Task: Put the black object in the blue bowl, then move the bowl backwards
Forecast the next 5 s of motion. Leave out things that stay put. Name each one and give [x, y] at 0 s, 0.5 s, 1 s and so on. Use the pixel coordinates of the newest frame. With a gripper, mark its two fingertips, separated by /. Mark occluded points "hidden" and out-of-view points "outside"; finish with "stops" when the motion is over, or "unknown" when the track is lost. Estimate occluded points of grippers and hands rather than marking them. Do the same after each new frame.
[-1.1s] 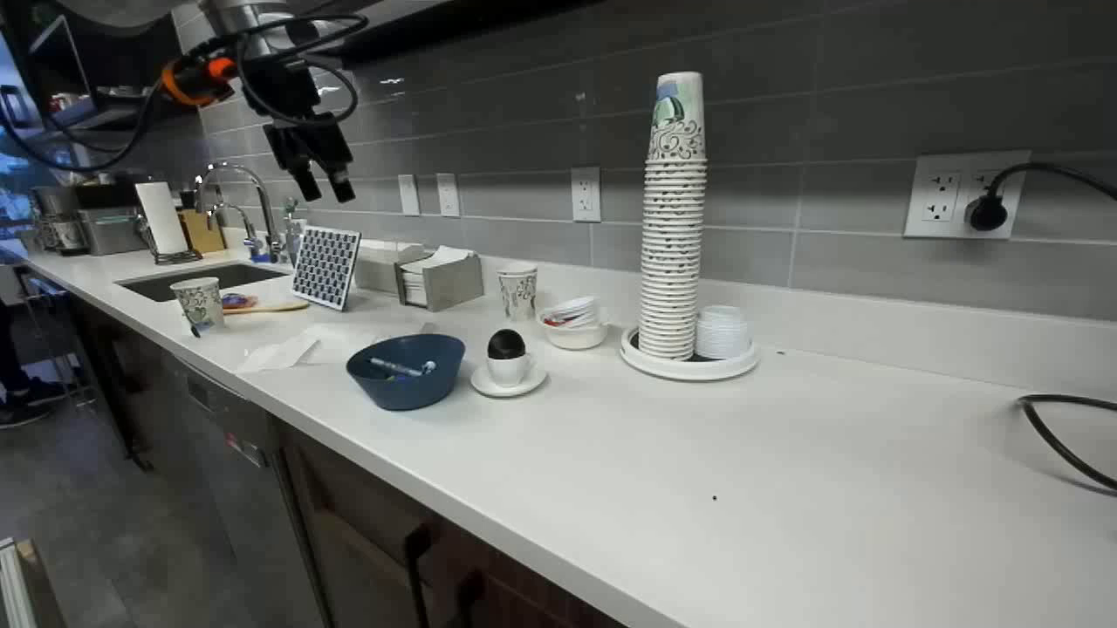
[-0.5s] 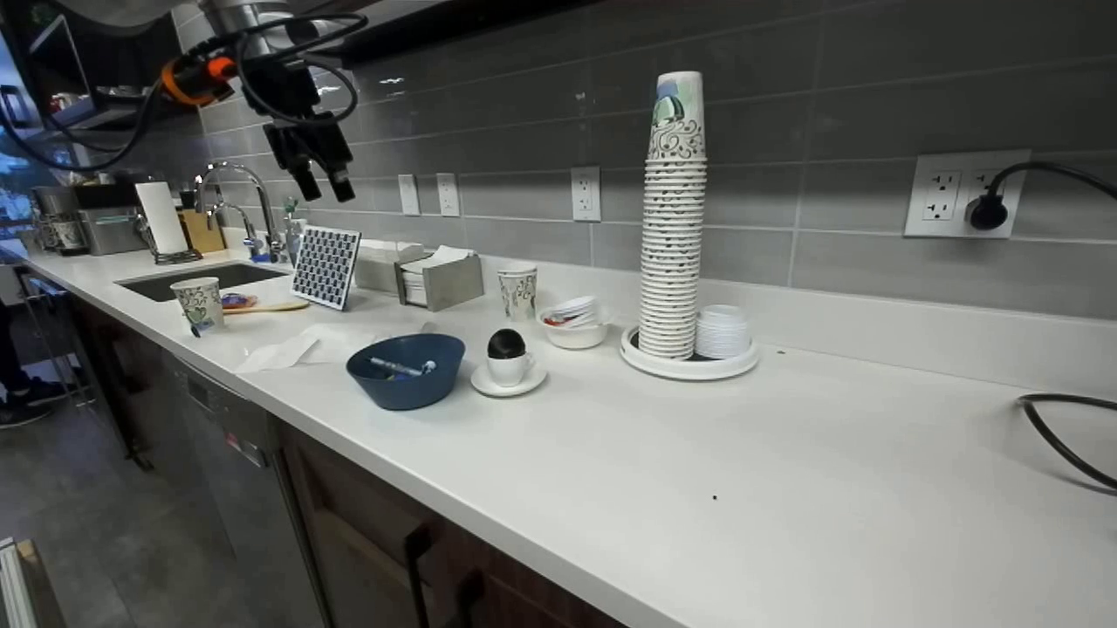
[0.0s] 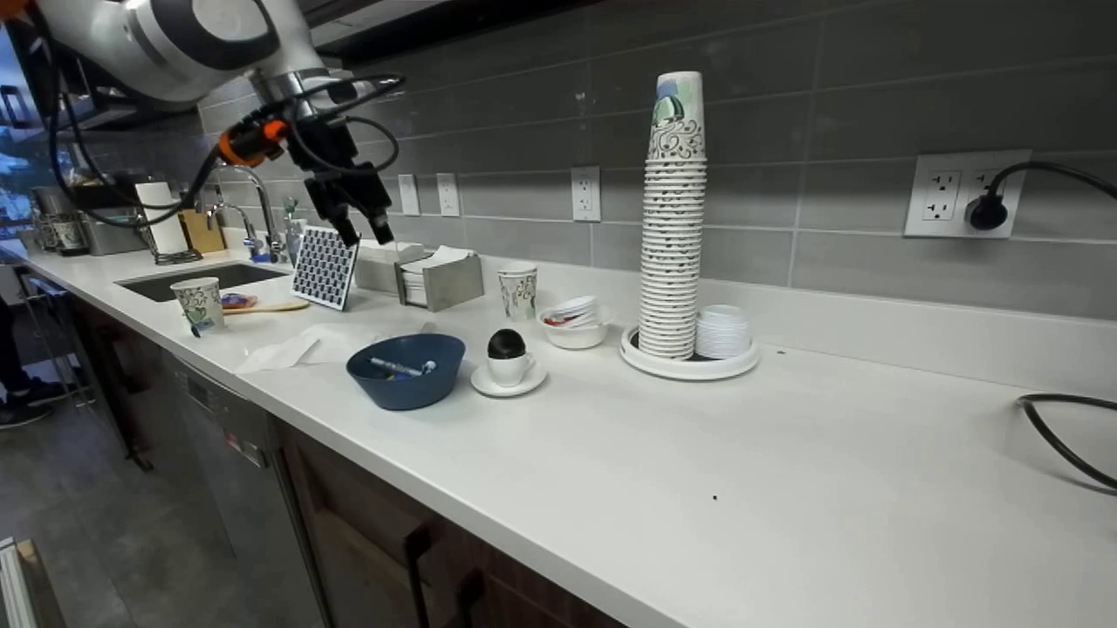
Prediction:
black ball: [506, 347] [506, 347] [506, 347] [506, 347] [506, 347] [506, 347] [506, 346] [500, 324] [450, 313] [407, 328] [408, 346]
gripper: [387, 243]/[357, 246] [401, 263]/[371, 264] [443, 290]/[417, 283] [509, 312]/[493, 294] [520, 342]/[511, 323] [512, 348]/[507, 335] [511, 345]/[509, 341] [509, 315]/[508, 314] [464, 302]/[461, 301] [389, 320]/[386, 318] [402, 333]/[398, 331]

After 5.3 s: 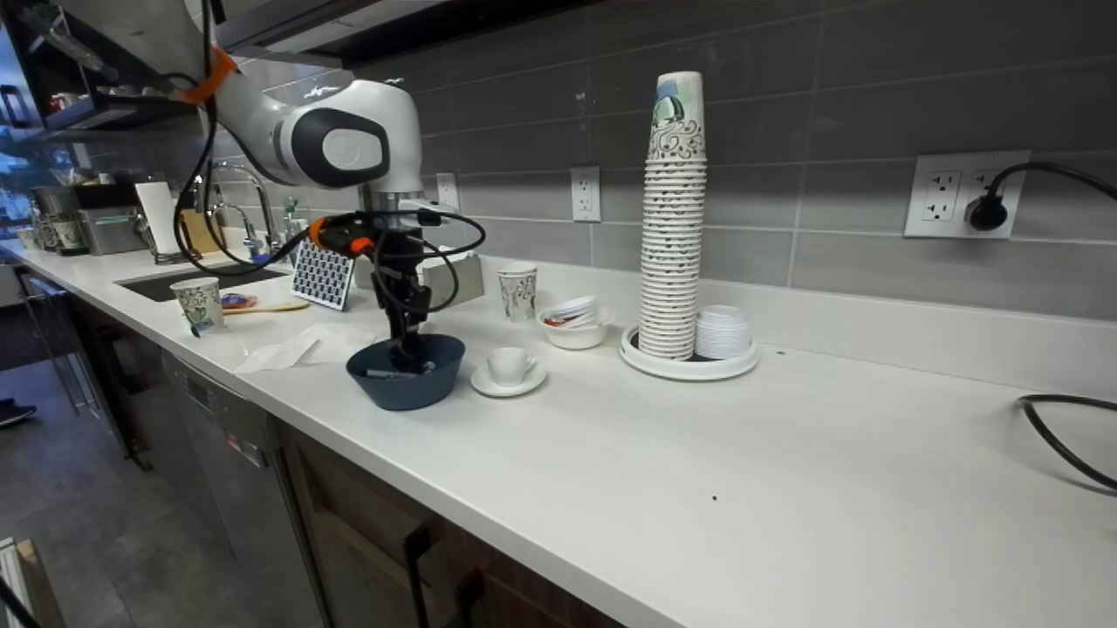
black ball: [408, 358] [412, 358] [415, 358] [415, 358] [415, 358] [413, 355] [404, 336] [388, 301] [393, 278] [420, 274] [435, 280]
blue bowl: [407, 372] [407, 372] [407, 372] [406, 372] [405, 372] [403, 369] [394, 349] [380, 310] [387, 285] [416, 281] [429, 287]
gripper: [411, 345]/[400, 339] [429, 334]/[398, 317] [433, 369]/[402, 336] [441, 389]/[417, 350] [446, 395]/[430, 366] [426, 387]/[422, 380] [411, 361]/[410, 359] [375, 293]/[374, 291] [385, 296]/[385, 294] [414, 292]/[414, 291] [432, 298]/[432, 297]

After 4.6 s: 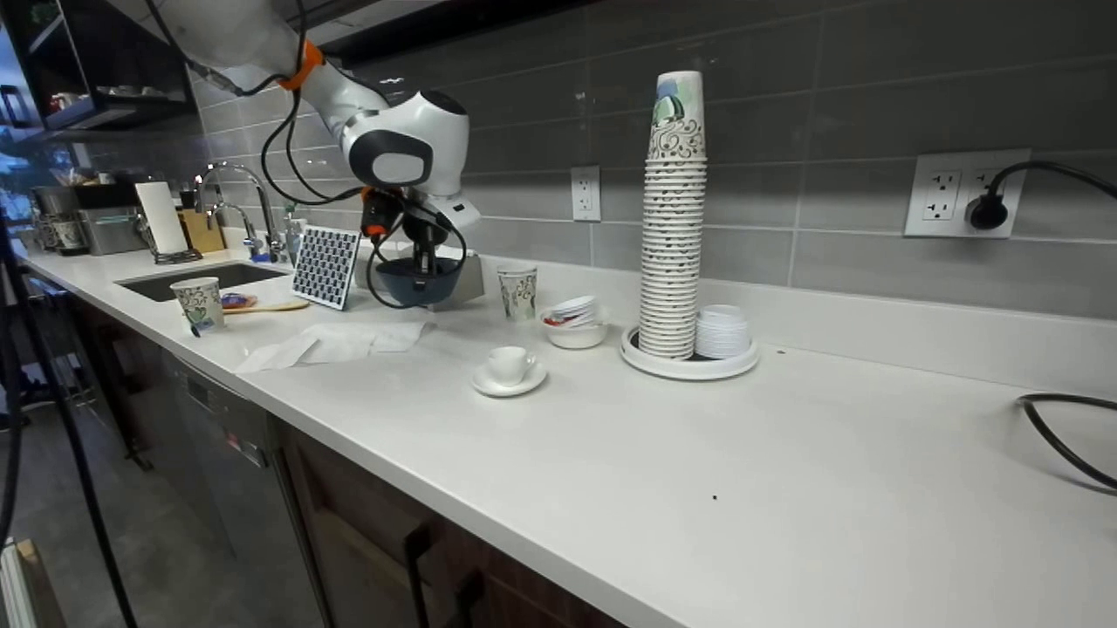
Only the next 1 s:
black ball: [424, 274] [436, 282] [436, 304]
blue bowl: [419, 281] [431, 289] [431, 310]
gripper: [419, 292]/[419, 290] [432, 303]/[432, 301] [431, 321]/[431, 319]

